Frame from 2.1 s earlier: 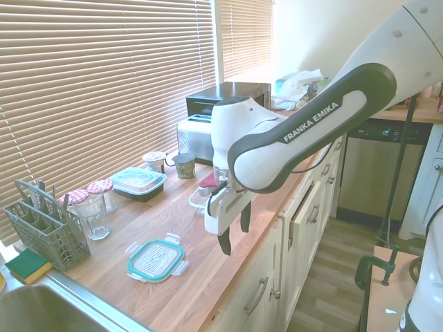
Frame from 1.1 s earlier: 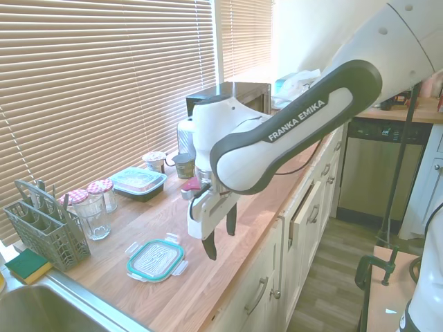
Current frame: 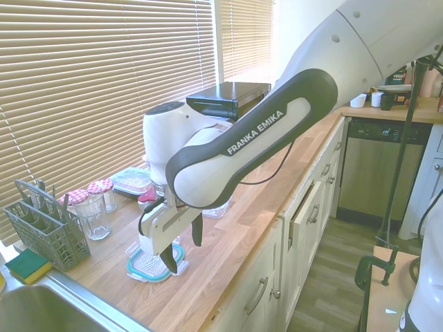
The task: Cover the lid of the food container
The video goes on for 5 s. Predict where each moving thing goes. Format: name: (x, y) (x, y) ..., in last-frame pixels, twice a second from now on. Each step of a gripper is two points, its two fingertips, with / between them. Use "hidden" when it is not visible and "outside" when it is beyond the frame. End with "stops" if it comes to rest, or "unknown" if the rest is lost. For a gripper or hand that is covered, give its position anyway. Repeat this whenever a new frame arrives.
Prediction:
robot gripper: (175, 273)/(198, 246) (162, 277)/(187, 250) (150, 281)/(176, 253) (145, 283)/(172, 256) (134, 289)/(163, 260) (126, 290)/(156, 260) (120, 289)/(150, 260) (124, 287)/(152, 259) (131, 283)/(158, 255) (134, 281)/(159, 253) (135, 280)/(159, 254)

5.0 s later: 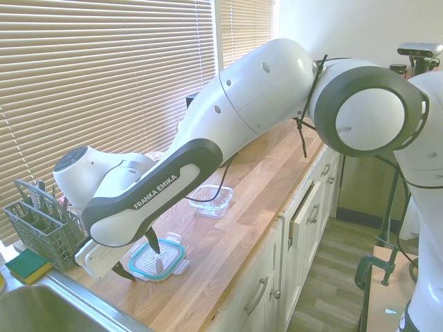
clear lid with teal rim: (157, 259) (161, 255) (166, 254) (168, 254) (165, 248) (160, 238) (156, 229) (160, 221) (168, 208) (177, 199) (182, 196)
robot gripper: (135, 280)/(159, 254) (141, 277)/(156, 260) (147, 274)/(155, 265) (149, 270)/(154, 264) (143, 257)/(149, 253) (140, 236)/(145, 231) (142, 221)/(147, 217) (148, 207)/(153, 203) (159, 192)/(164, 188) (170, 183)/(175, 179) (175, 180)/(179, 176)

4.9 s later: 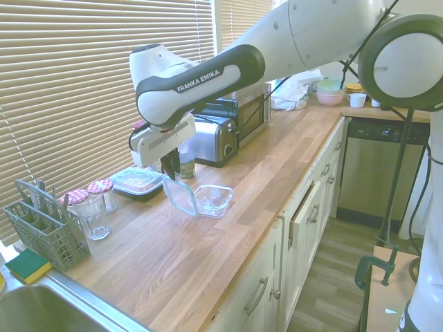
clear lid with teal rim: (181, 196) (187, 196) (194, 196) (200, 196) (207, 194) (213, 190) (217, 183) (217, 180) (210, 180) (200, 184) (198, 189)
robot gripper: (174, 180)/(178, 176) (181, 180)/(185, 176) (189, 180)/(193, 176) (196, 179)/(200, 175) (203, 177)/(207, 173) (212, 170)/(216, 167) (217, 163)/(221, 159) (214, 162)/(218, 158) (205, 163)/(209, 159) (196, 166)/(199, 163) (194, 170)/(197, 167)

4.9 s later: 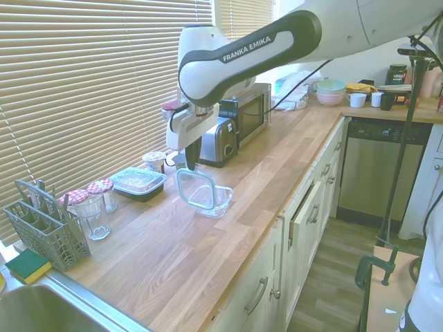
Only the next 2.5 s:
clear lid with teal rim: (197, 189) (201, 188) (209, 186) (210, 188) (210, 192) (210, 195)
robot gripper: (192, 171)/(195, 167) (199, 169)/(202, 166) (212, 166)/(215, 162) (215, 169)/(218, 166) (217, 175)/(220, 172) (219, 181)/(223, 178)

